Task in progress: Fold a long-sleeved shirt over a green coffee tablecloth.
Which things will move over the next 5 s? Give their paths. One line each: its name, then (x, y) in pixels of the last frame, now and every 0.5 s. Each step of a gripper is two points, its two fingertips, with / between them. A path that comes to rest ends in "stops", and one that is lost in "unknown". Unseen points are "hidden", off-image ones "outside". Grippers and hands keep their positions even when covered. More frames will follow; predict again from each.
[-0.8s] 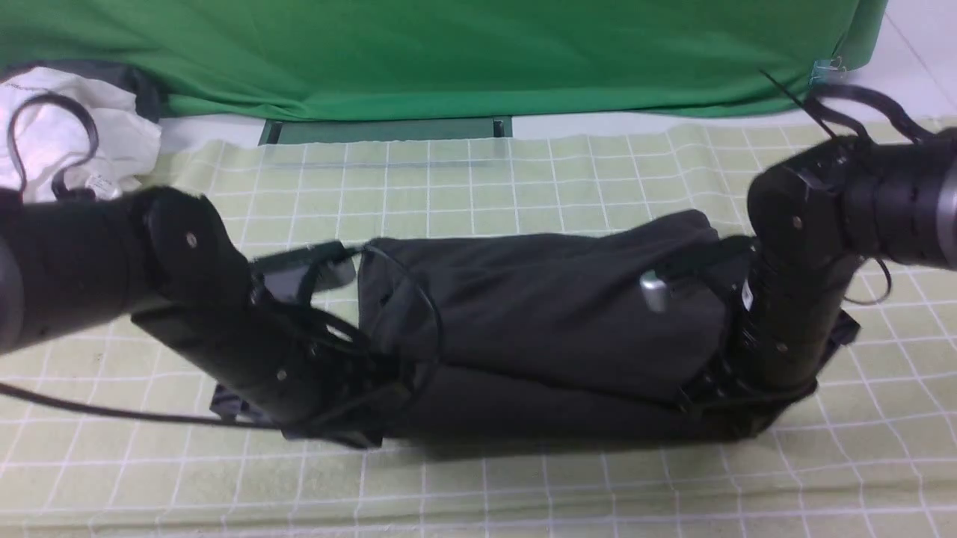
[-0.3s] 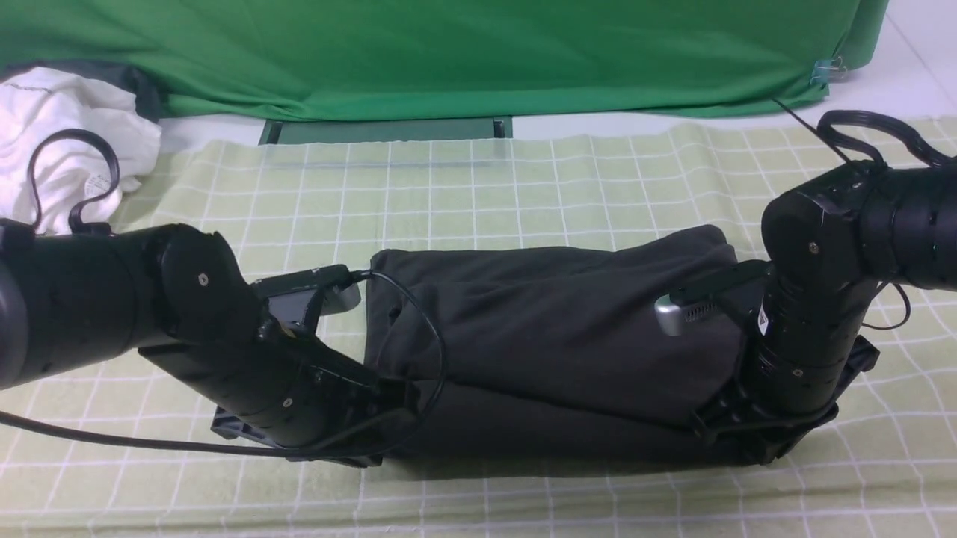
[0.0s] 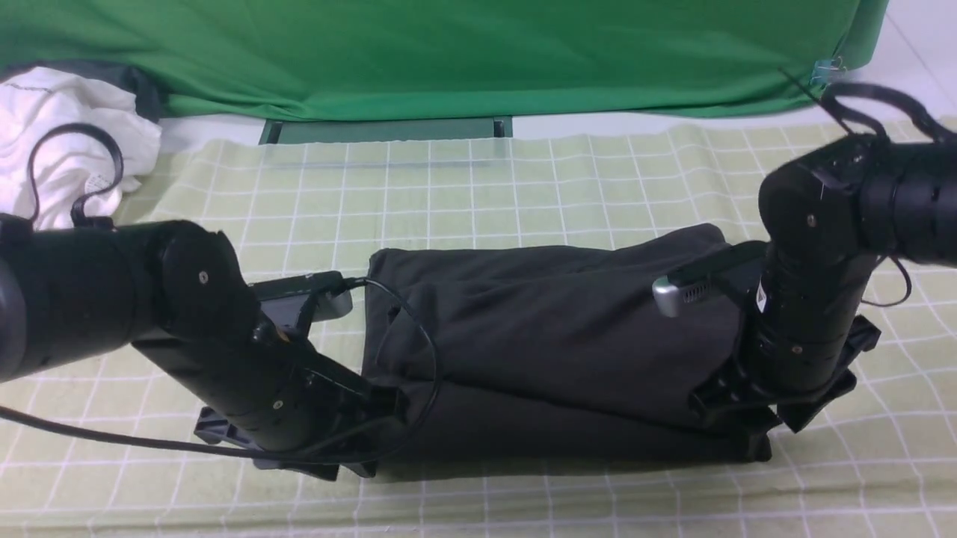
robot's left gripper: (347, 465)/(374, 464) (282, 380)/(360, 385) (238, 321)/(288, 331) (258, 286)/(265, 287) (266, 266)/(272, 267) (267, 265)/(273, 266) (267, 250)/(273, 251) (270, 250)/(276, 252) (278, 252)/(284, 254) (271, 237)/(277, 239) (195, 228)/(201, 230)
robot's right gripper: (742, 446)/(783, 427) (765, 306)/(787, 296) outside outside outside outside outside outside outside outside outside

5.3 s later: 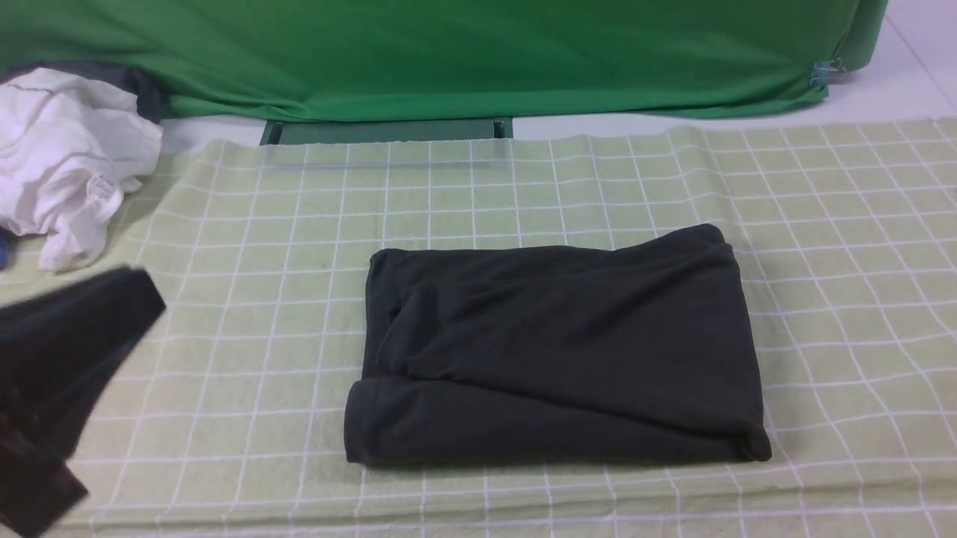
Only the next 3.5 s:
robot's left gripper: (140, 282)/(145, 284) (155, 362)/(162, 365) (60, 417)/(68, 419) (32, 453)/(40, 454) stops

